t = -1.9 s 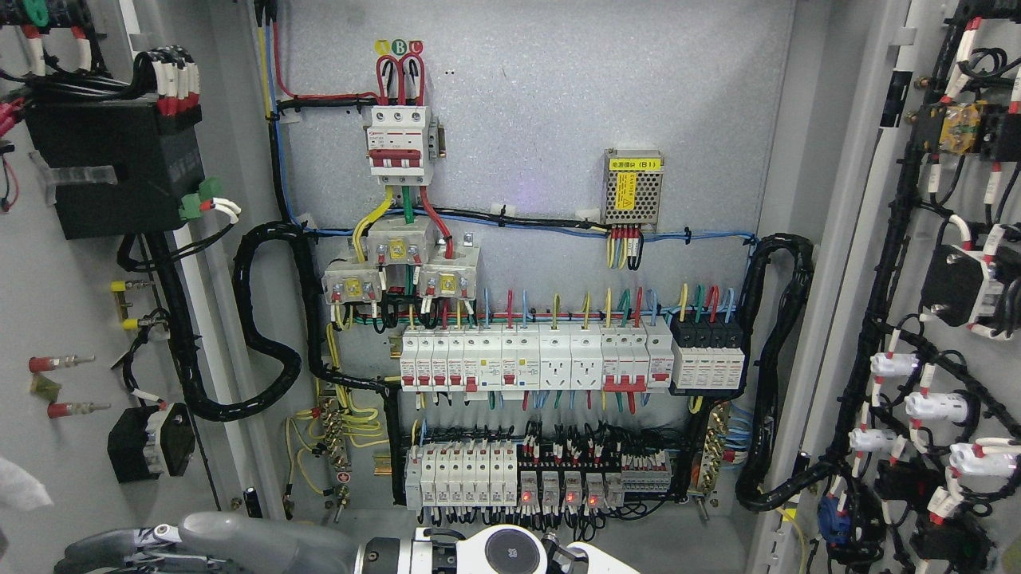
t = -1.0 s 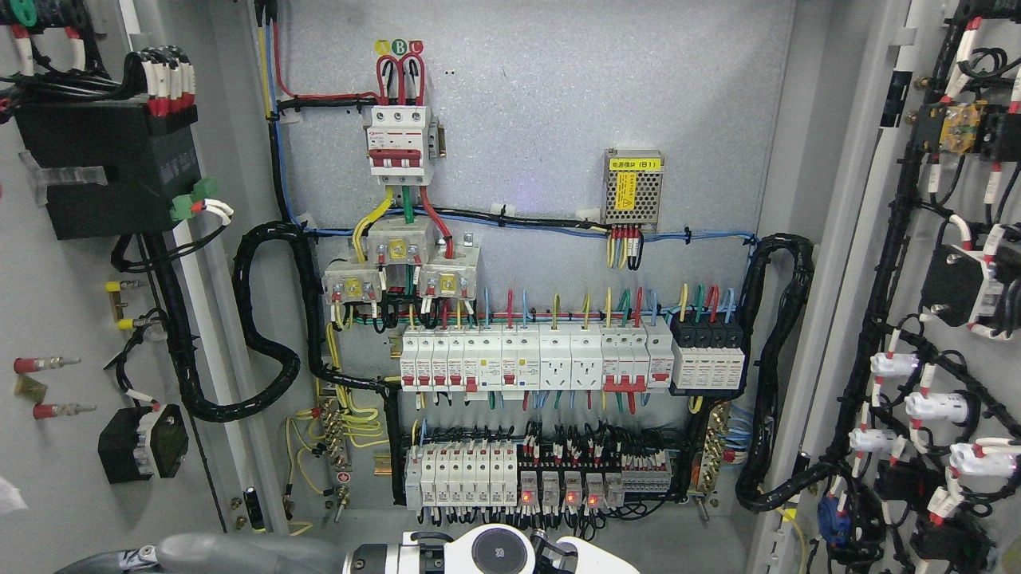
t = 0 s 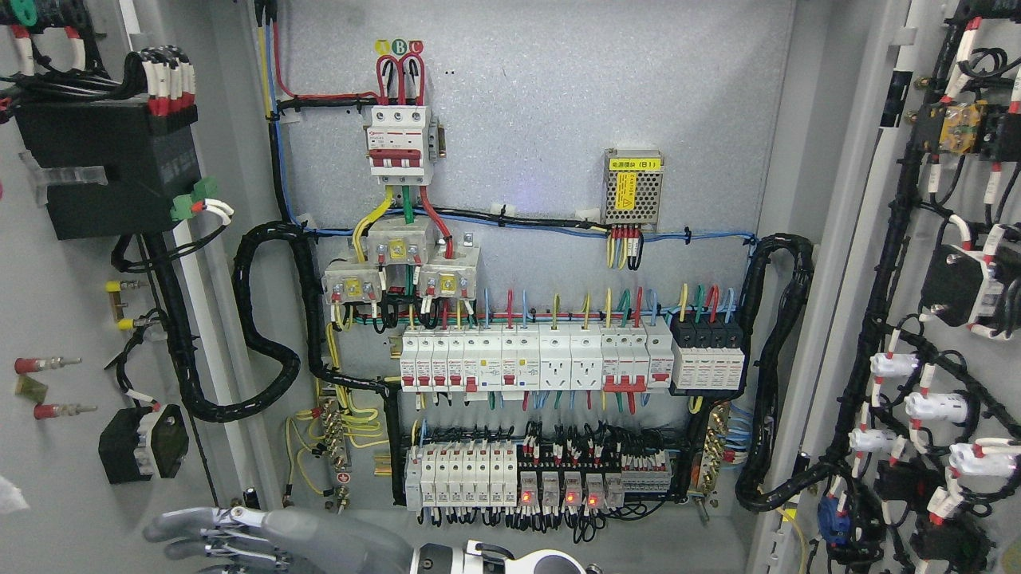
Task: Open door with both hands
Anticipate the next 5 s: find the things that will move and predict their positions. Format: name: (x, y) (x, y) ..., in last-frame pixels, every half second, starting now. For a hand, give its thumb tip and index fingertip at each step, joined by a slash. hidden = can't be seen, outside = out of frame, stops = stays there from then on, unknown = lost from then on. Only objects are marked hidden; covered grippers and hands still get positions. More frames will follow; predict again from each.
right robot hand: (144, 533)/(164, 552) (276, 536)/(290, 556) (409, 539)/(415, 560) outside outside outside outside outside outside outside outside

